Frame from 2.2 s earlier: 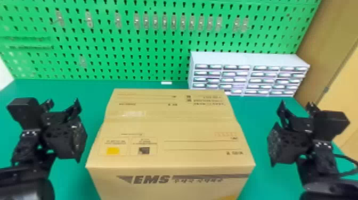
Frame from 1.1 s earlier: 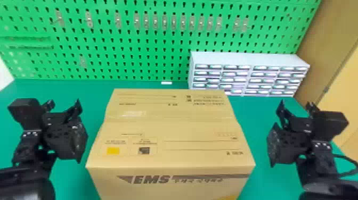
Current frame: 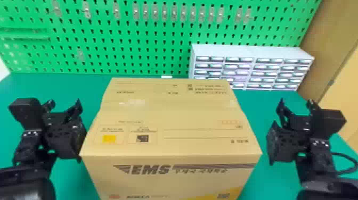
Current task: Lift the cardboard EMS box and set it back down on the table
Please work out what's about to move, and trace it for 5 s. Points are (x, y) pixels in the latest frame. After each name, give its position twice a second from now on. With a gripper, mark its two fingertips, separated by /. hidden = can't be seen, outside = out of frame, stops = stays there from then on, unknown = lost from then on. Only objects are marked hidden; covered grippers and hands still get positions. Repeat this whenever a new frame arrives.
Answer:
cardboard EMS box: (171, 142) (171, 136) (171, 133) (171, 132) (171, 132) (172, 131) (178, 132) (178, 129) (178, 116) (177, 103) (177, 101)
left gripper: (53, 100)/(78, 99) (53, 100)/(79, 99) (53, 101)/(79, 99) (54, 100)/(80, 99) (56, 100)/(82, 98) (77, 96)/(101, 96) (86, 96)/(110, 96) (87, 92)/(111, 92) (84, 78)/(109, 78) (80, 64)/(105, 65) (81, 61)/(106, 61)
right gripper: (282, 98)/(310, 100) (282, 98)/(310, 100) (282, 98)/(310, 100) (282, 97)/(310, 98) (282, 96)/(309, 97) (265, 89)/(291, 89) (256, 88)/(281, 87) (255, 86)/(280, 85) (258, 74)/(284, 73) (260, 61)/(287, 60) (261, 59)/(288, 58)

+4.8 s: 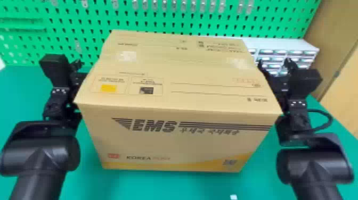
cardboard EMS box: (176, 101) (177, 102) (176, 103) (176, 103) (175, 113) (175, 121) (175, 126) (176, 129) stops
left gripper: (79, 60)/(105, 61) (81, 61)/(107, 62) (82, 63)/(107, 63) (82, 62)/(107, 63) (80, 69)/(105, 70) (73, 77)/(99, 77) (63, 85)/(89, 85) (55, 93)/(81, 92) (50, 101)/(76, 100) (51, 101)/(77, 100) (54, 98)/(80, 96)
right gripper: (260, 59)/(288, 58) (261, 59)/(289, 58) (261, 58)/(288, 57) (261, 58)/(288, 57) (258, 65)/(285, 64) (262, 73)/(289, 72) (272, 80)/(299, 80) (283, 88)/(311, 89) (298, 97)/(326, 100) (298, 97)/(327, 100) (297, 94)/(326, 97)

